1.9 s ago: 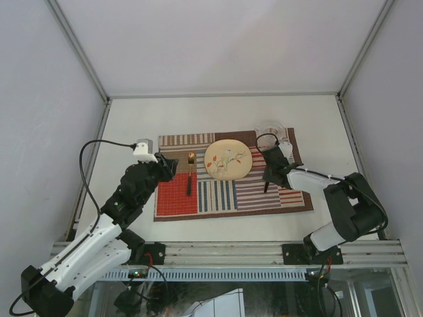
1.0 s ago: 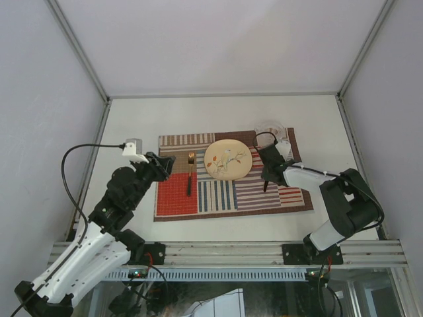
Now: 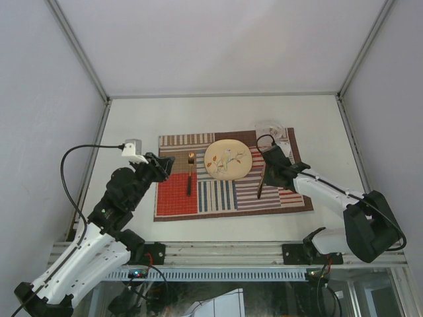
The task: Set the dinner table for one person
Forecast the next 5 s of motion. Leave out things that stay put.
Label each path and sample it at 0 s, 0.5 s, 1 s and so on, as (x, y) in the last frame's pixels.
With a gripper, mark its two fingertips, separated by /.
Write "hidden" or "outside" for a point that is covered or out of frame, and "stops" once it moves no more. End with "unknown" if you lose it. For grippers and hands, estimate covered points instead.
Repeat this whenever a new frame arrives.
robot's left gripper: (167, 157)/(174, 157) (167, 157)/(173, 157) (168, 157)/(174, 157) (168, 157)/(174, 157) (167, 157)/(174, 157) (165, 159)/(174, 158) (165, 159)/(175, 158) (166, 158)/(175, 157) (167, 158)/(176, 157) (165, 160)/(176, 159) (160, 161)/(180, 159)
robot's right gripper: (268, 180)/(268, 180) (268, 184)/(270, 184) (259, 188)/(262, 188) (258, 188)/(262, 188) (257, 189)/(261, 189) (257, 188)/(261, 189) (258, 189)/(259, 189) (265, 197)/(267, 197) (260, 187)/(267, 188) (257, 185)/(263, 186) (256, 184)/(263, 185)

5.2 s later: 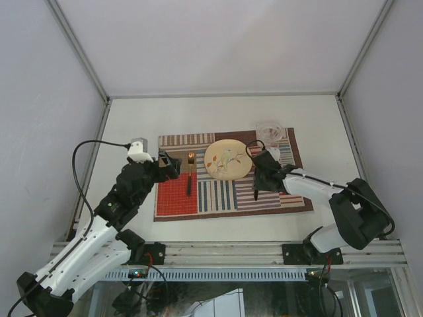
robot's right gripper: (256, 185)/(263, 186) (254, 185)/(261, 186) (254, 185)/(261, 185) (258, 185)/(260, 185) (261, 186)/(261, 186) (275, 188)/(275, 188) (274, 188)/(276, 188) (267, 184)/(269, 184) (263, 181)/(266, 181) stops

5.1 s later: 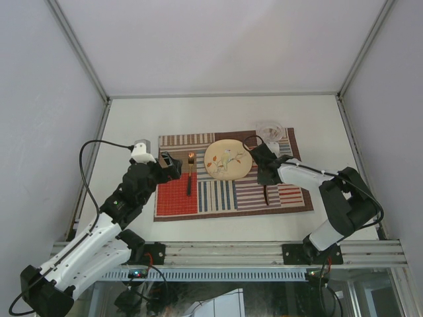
dark-handled table knife: (264, 182) (264, 182) (266, 182) (269, 181) (275, 176) stops
robot's left gripper: (160, 164)/(180, 160) (160, 163)/(180, 160) (160, 163)/(180, 160) (159, 163)/(179, 159) (158, 163)/(179, 159) (158, 163)/(178, 159) (158, 163)/(178, 159) (158, 163)/(178, 159) (160, 170)/(180, 165) (163, 171)/(183, 166) (167, 170)/(186, 165)
robot's right gripper: (264, 181)/(266, 181) (264, 184)/(268, 184) (265, 184)/(265, 184) (272, 181)/(273, 181) (278, 178)/(278, 178) (274, 175)/(275, 175) (273, 175)/(275, 175) (274, 172)/(278, 173) (260, 176)/(263, 177) (253, 171)/(256, 172) (250, 170)/(253, 171)

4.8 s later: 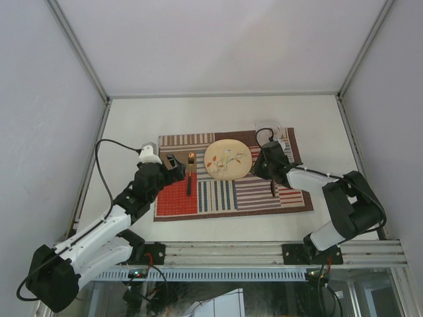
robot's left gripper: (165, 170)/(184, 165) (169, 170)/(187, 165) (169, 169)/(187, 164) (168, 169)/(187, 164) (168, 168)/(187, 164) (174, 173)/(192, 169) (198, 161)/(205, 159) (207, 162)/(213, 158) (198, 170)/(206, 167) (199, 166)/(207, 163) (203, 164)/(210, 161)
robot's right gripper: (251, 171)/(254, 172) (249, 166)/(252, 167) (246, 165)/(249, 165) (245, 166)/(245, 166) (246, 167)/(247, 167) (250, 166)/(252, 166) (254, 163)/(256, 163) (254, 162)/(257, 163) (252, 164)/(255, 165) stops

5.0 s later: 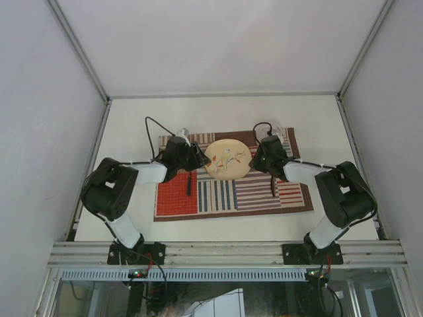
beige plate with bird pattern: (228, 160) (228, 159) (228, 160) (228, 165) (229, 171) (228, 172) (229, 175) stops
robot's left gripper: (202, 164)/(210, 161) (206, 163)/(208, 163) (207, 163)/(207, 163) (207, 168)/(207, 168) (208, 175)/(208, 175) (207, 177)/(207, 177) (207, 179)/(207, 179) (207, 182)/(207, 182) (207, 183)/(208, 183) (206, 186)/(211, 184) (192, 176)/(199, 175)
robot's right gripper: (251, 164)/(254, 165) (251, 163)/(252, 163) (251, 164)/(251, 164) (252, 170)/(252, 170) (252, 174)/(252, 175) (251, 176)/(251, 176) (252, 180)/(252, 180) (252, 182)/(252, 182) (251, 183)/(253, 183) (249, 183)/(253, 184) (263, 172)/(268, 173)

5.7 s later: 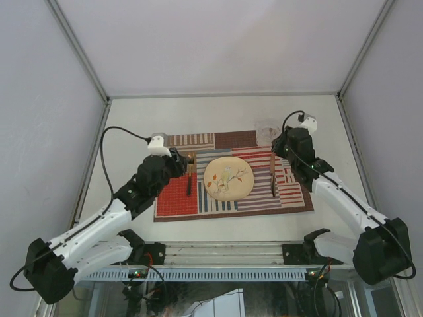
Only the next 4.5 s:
robot's left gripper: (179, 158)/(187, 157) (174, 163)/(182, 163) (169, 162)/(179, 162) (163, 158)/(175, 157) (147, 157)/(170, 154) (150, 154)/(172, 153) (149, 161)/(172, 159) (141, 167)/(163, 164) (125, 179)/(147, 171) (119, 181)/(141, 173)
robot's right gripper: (275, 141)/(280, 143) (284, 121)/(288, 123) (286, 137)/(289, 138) (269, 149)/(274, 148) (256, 153)/(276, 149) (249, 160)/(269, 156) (255, 161)/(277, 158) (257, 170)/(280, 165) (270, 175)/(293, 173) (282, 172)/(307, 174)

